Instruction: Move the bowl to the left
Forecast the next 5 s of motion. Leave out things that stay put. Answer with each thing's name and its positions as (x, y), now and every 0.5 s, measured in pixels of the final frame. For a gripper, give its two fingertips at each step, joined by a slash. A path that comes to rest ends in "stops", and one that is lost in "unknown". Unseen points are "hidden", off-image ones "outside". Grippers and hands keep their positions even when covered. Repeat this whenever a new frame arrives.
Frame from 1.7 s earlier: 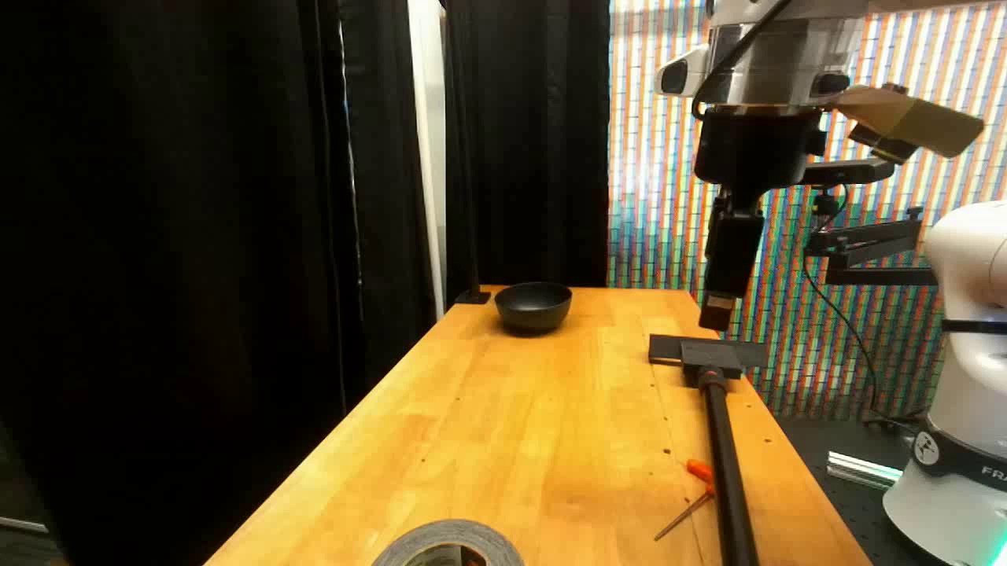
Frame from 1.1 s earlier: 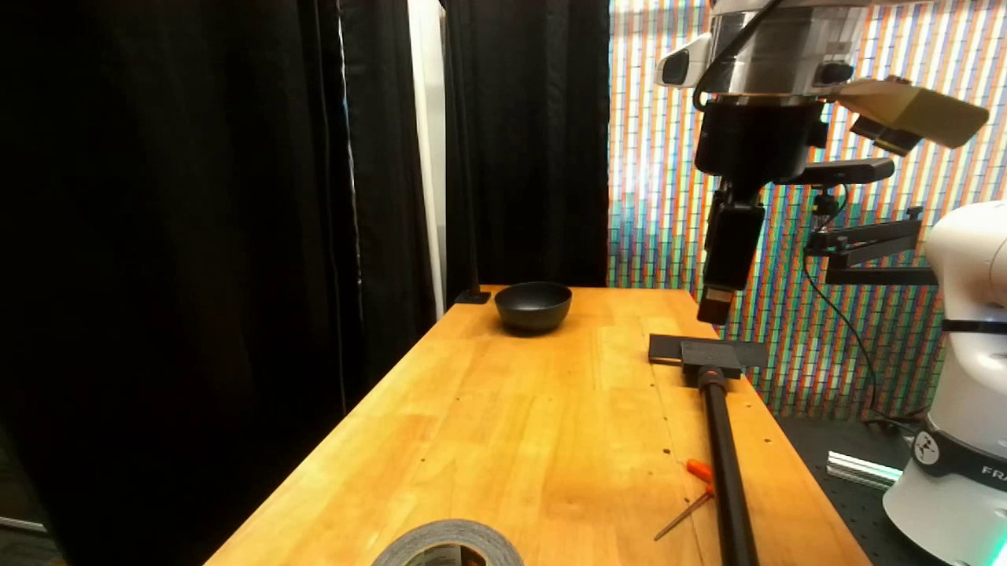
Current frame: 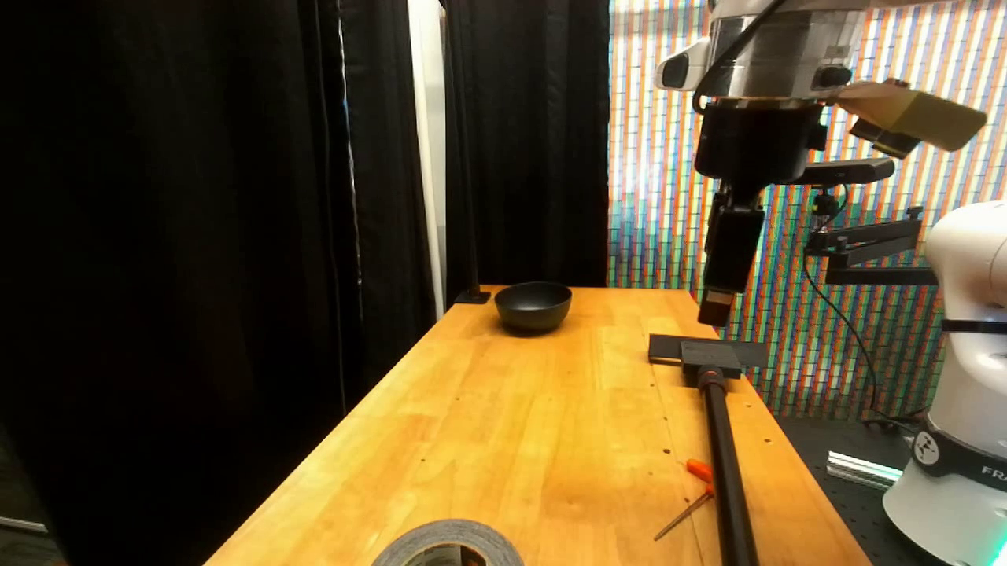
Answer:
gripper: (712, 276)/(709, 319) (684, 261)/(675, 299) (649, 257)/(637, 285) (624, 255)/(615, 279) (600, 244)/(593, 265) (585, 244)/(577, 263) (576, 248)/(567, 265) (569, 249)/(558, 265) (559, 254)/(548, 269) (549, 270)/(538, 284) (539, 297)/(529, 312)

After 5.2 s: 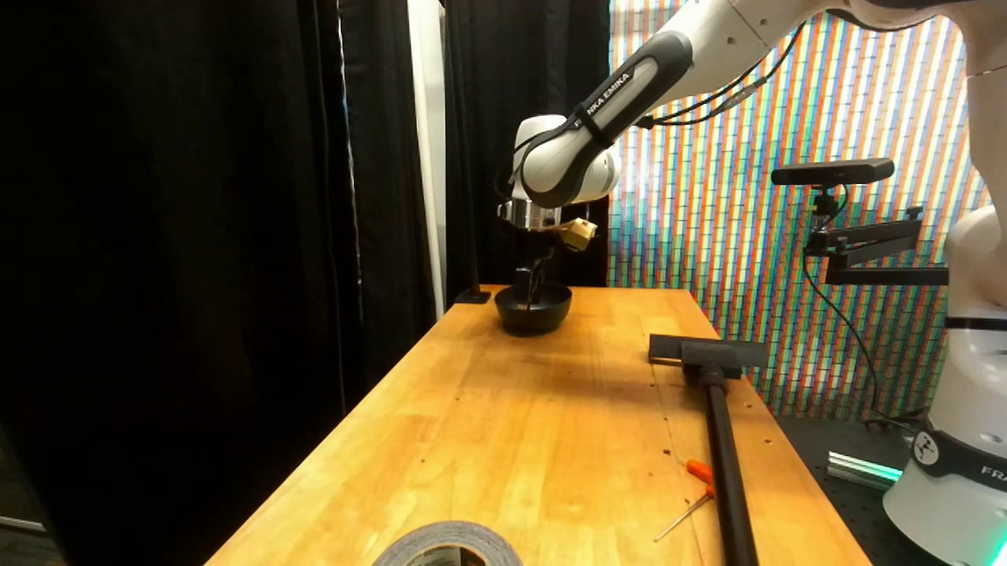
black bowl: (533, 307) (533, 307) (529, 308) (516, 307) (503, 310) (478, 317) (479, 324) (486, 334) (485, 362) (491, 388) (494, 394)
gripper: (533, 305)/(524, 321) (515, 314)/(504, 331) (503, 322)/(494, 336) (504, 327)/(502, 331) (495, 321)/(494, 323) (467, 337)/(465, 340) (465, 347)/(463, 351) (473, 362)/(471, 367) (469, 404)/(468, 410) (477, 435)/(476, 442) (484, 439)/(483, 446)

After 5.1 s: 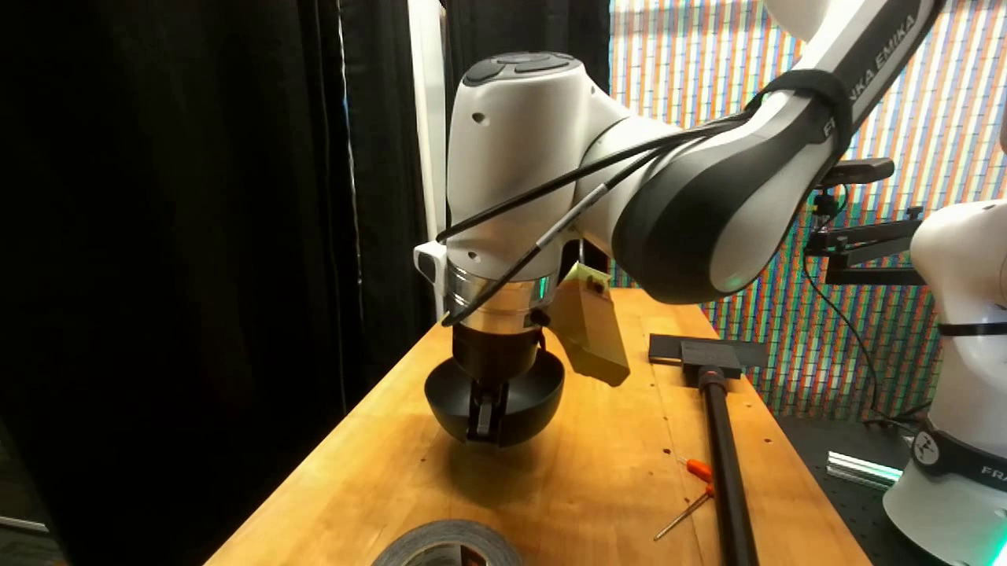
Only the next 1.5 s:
black bowl: (494, 395) (496, 409) (497, 418) (500, 418)
gripper: (483, 440)/(482, 446) (485, 456)/(484, 462) (487, 466)/(486, 472) (492, 457)/(488, 487)

